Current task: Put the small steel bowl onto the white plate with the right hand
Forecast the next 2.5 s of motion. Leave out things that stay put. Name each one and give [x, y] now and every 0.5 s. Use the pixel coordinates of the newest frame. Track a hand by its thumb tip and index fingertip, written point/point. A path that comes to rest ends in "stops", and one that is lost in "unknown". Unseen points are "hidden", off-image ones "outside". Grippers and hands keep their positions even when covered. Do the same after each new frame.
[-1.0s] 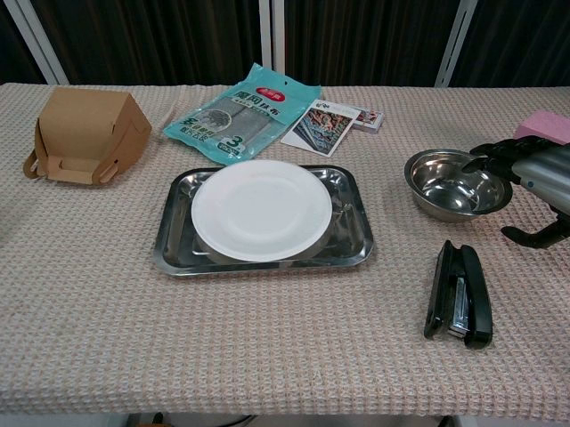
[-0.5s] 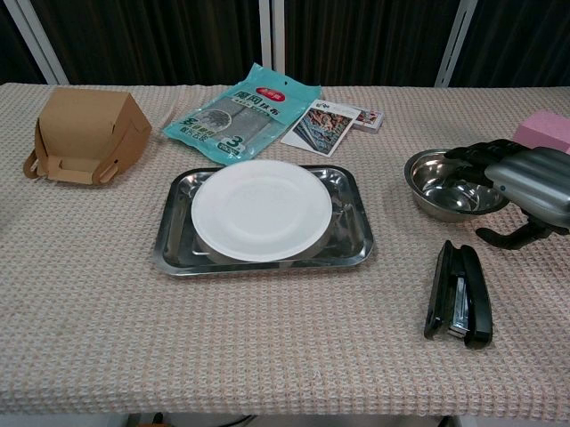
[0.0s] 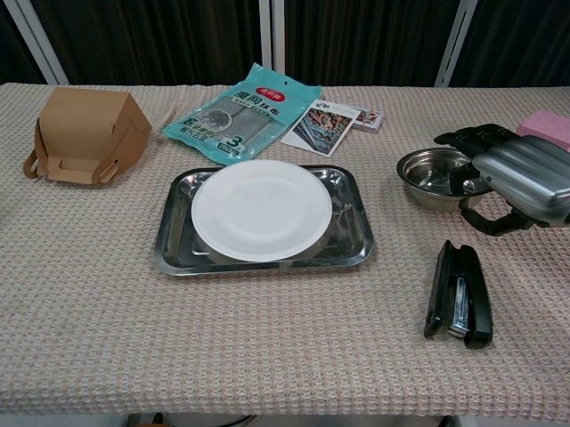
small steel bowl: [448, 179] [411, 117] [285, 144] [247, 175] [252, 189] [254, 195]
right robot hand: [463, 210]/[457, 191] [437, 144]/[433, 117] [316, 170]/[306, 143] [275, 196]/[265, 173] [283, 217]/[263, 184] [297, 224]/[267, 175]

